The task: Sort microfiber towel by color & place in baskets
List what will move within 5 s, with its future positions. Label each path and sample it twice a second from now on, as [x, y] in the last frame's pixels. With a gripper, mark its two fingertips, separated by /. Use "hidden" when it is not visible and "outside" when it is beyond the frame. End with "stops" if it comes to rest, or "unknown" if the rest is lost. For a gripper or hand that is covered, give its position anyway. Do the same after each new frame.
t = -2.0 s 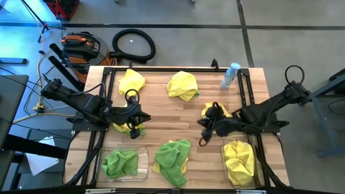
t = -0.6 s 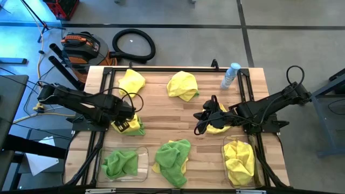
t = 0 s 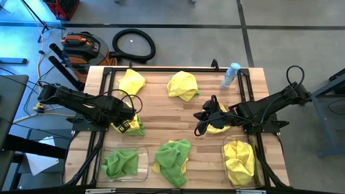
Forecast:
yellow microfiber towel: [126, 118] [127, 118] [146, 108] [163, 108] [180, 112] [181, 112] [193, 119] [214, 131] [232, 141] [234, 147] [237, 154]
robot's left gripper: [117, 122]/[118, 123] [125, 114]/[125, 114] [143, 98]/[143, 98] [170, 105]/[170, 105] [183, 102]/[183, 102] [187, 99]/[188, 100] [181, 99]/[182, 103] [169, 104]/[170, 108] [156, 110]/[157, 114] stops
robot's right gripper: [194, 115]/[194, 115] [194, 115]/[194, 115] [187, 107]/[187, 107] [182, 104]/[185, 97] [183, 108]/[186, 97] [182, 109]/[184, 105] [196, 116]/[196, 115] [217, 126]/[217, 126] [236, 149]/[236, 149] [239, 141]/[239, 141] [237, 153]/[237, 152]

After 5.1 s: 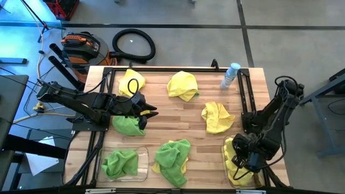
yellow microfiber towel: [238, 155] [237, 155] [236, 156] [238, 157] [238, 157] [238, 156] [238, 158] [238, 160] [239, 162] stops
robot's left gripper: [157, 109]/[158, 113] [157, 109]/[158, 113] [157, 109]/[158, 113] [157, 110]/[158, 114] [157, 110]/[158, 114] [159, 113]/[159, 117] [166, 117]/[167, 122] [168, 116]/[169, 120] [167, 116]/[169, 120] [167, 115]/[169, 120] [172, 121]/[174, 125]
robot's right gripper: [237, 153]/[238, 152] [240, 157]/[245, 151] [240, 158]/[245, 154] [239, 155]/[240, 154] [239, 155]/[239, 155] [242, 148]/[242, 148] [242, 152]/[242, 152] [235, 159]/[235, 159] [236, 167]/[240, 164] [241, 151]/[245, 148] [228, 127]/[231, 123]

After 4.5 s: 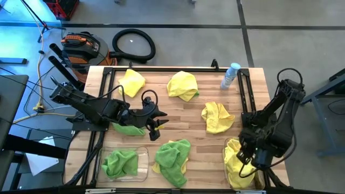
green microfiber towel: [172, 161] [172, 161] [172, 161] [173, 161] [173, 160] [167, 148] [138, 164] [122, 157] [124, 159] [125, 161] [126, 162]
robot's left gripper: [167, 115]/[169, 120] [173, 122]/[175, 127] [173, 146]/[173, 150] [173, 148]/[173, 153] [174, 147]/[174, 147] [160, 143]/[160, 143] [127, 150]/[127, 150] [119, 151]/[119, 151] [131, 160]/[131, 160] [127, 161]/[127, 161] [127, 167]/[127, 167]
robot's right gripper: [241, 150]/[244, 146] [227, 127]/[231, 123] [226, 124]/[230, 120] [226, 125]/[230, 120] [226, 124]/[229, 119] [223, 123]/[227, 119] [218, 119]/[222, 116] [215, 114]/[220, 112] [215, 114]/[220, 111] [215, 116]/[219, 112] [215, 118]/[218, 114]

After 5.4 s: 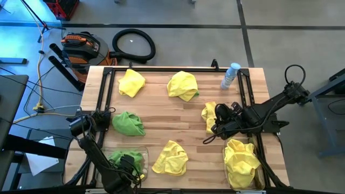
yellow microfiber towel: [171, 160] [171, 160] [171, 160] [171, 160] [171, 160] [171, 160] [171, 160] [171, 160] [175, 160] [197, 160] [220, 161]
robot's left gripper: [128, 168]/[128, 168] [130, 173]/[130, 173] [129, 172]/[129, 172] [127, 168]/[127, 168] [124, 166]/[126, 170] [124, 154]/[124, 158] [127, 138]/[127, 142] stops
robot's right gripper: [215, 119]/[218, 115] [216, 124]/[219, 120] [217, 131]/[220, 127] [212, 134]/[215, 130] [193, 145]/[195, 141] [173, 156]/[176, 151] [174, 158]/[176, 153] [177, 161]/[181, 155] [183, 157]/[183, 157] [192, 148]/[192, 148] [217, 155]/[217, 155]

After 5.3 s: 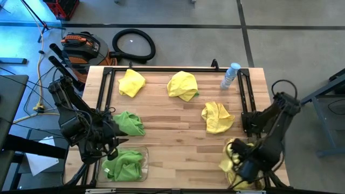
yellow microfiber towel: [234, 162] [239, 161] [239, 161] [239, 161] [240, 161] stops
robot's left gripper: [128, 135]/[129, 139] [130, 130]/[131, 134] [133, 127]/[134, 130] [135, 123]/[136, 127] [138, 114]/[140, 118] [140, 101]/[141, 103] [138, 84]/[139, 86] [138, 88]/[139, 90] [134, 91]/[137, 94] [129, 105]/[133, 108] [123, 123]/[128, 124]
robot's right gripper: [243, 157]/[243, 157] [243, 155]/[243, 155] [239, 157]/[240, 155] [245, 157]/[248, 152] [237, 153]/[239, 148] [218, 132]/[221, 128] [200, 114]/[204, 111] [191, 102]/[194, 100] [193, 103]/[197, 100] [195, 110]/[198, 106] [197, 114]/[198, 110]

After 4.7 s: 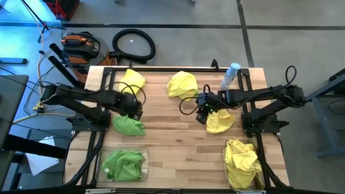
green microfiber towel: [128, 124] [129, 124] [134, 125] [144, 129] [139, 142] [133, 155] [130, 161] stops
robot's left gripper: [128, 111]/[133, 113] [127, 125]/[132, 127] [134, 124]/[135, 125] [143, 128]/[143, 128] [136, 160]/[136, 160] [129, 167]/[129, 167] [139, 160]/[139, 160] [139, 164]/[139, 164] [141, 165]/[141, 166] [139, 164]/[141, 169] [139, 157]/[141, 161]
robot's right gripper: [196, 112]/[198, 108] [197, 115]/[198, 111] [198, 118]/[199, 114] [200, 122]/[201, 118] [200, 124]/[201, 120] [199, 124]/[200, 120] stops

